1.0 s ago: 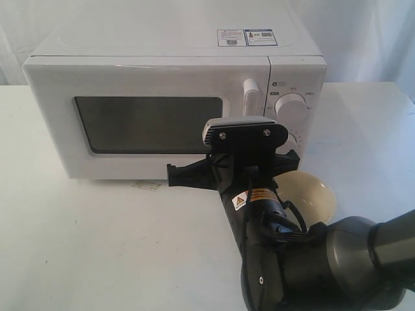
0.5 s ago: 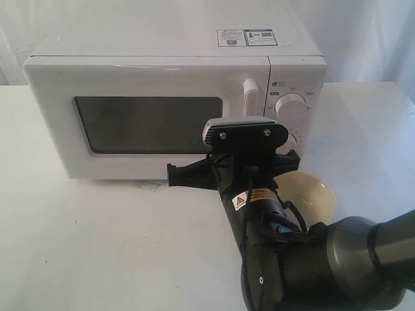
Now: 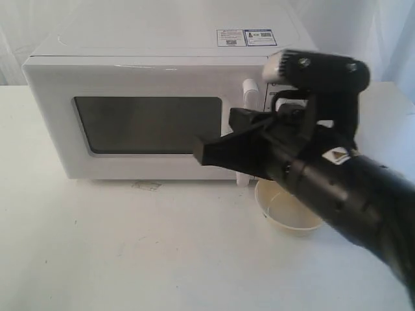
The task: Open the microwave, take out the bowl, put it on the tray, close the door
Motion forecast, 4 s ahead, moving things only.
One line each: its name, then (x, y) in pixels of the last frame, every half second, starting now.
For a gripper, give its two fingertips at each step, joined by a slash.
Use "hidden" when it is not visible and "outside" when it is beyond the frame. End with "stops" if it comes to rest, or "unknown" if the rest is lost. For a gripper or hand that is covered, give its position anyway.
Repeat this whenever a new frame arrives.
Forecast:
black robot gripper: (231, 117)/(235, 113) (373, 178)/(379, 170) outside outside outside outside outside outside outside

